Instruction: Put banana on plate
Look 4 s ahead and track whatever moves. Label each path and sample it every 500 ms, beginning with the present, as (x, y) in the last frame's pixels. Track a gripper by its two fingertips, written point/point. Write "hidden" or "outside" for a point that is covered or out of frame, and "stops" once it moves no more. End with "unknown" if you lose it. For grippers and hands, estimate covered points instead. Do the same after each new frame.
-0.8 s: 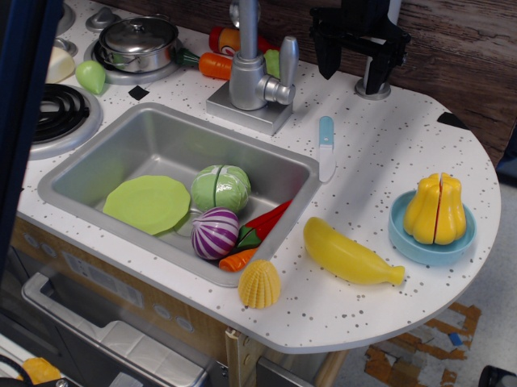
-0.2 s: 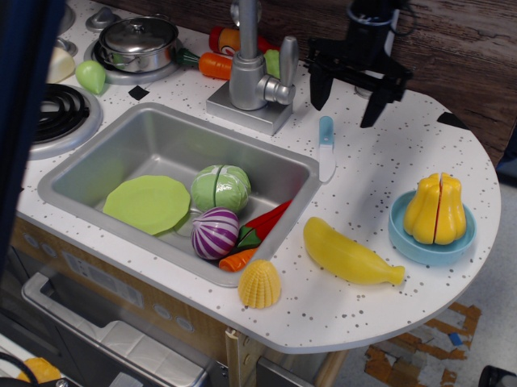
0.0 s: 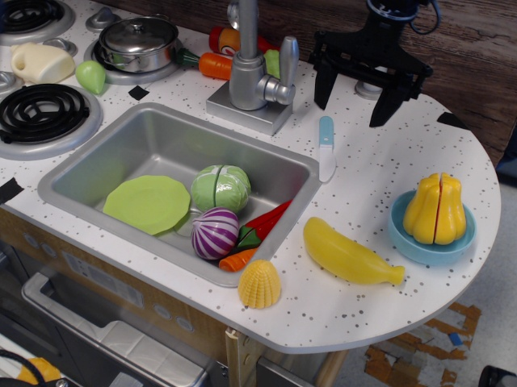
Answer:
yellow toy banana: (349, 256) (349, 256) (349, 256) (349, 256) (337, 241) (305, 203) (241, 163) (182, 170) (140, 179)
black robot gripper: (321, 109)/(375, 126) (331, 169)/(387, 174) (330, 223)/(380, 213) (330, 256)/(378, 239) (318, 258)/(363, 239) (288, 215)/(329, 201) (222, 171)/(263, 166) (164, 181)/(201, 178) (122, 191)/(158, 189)

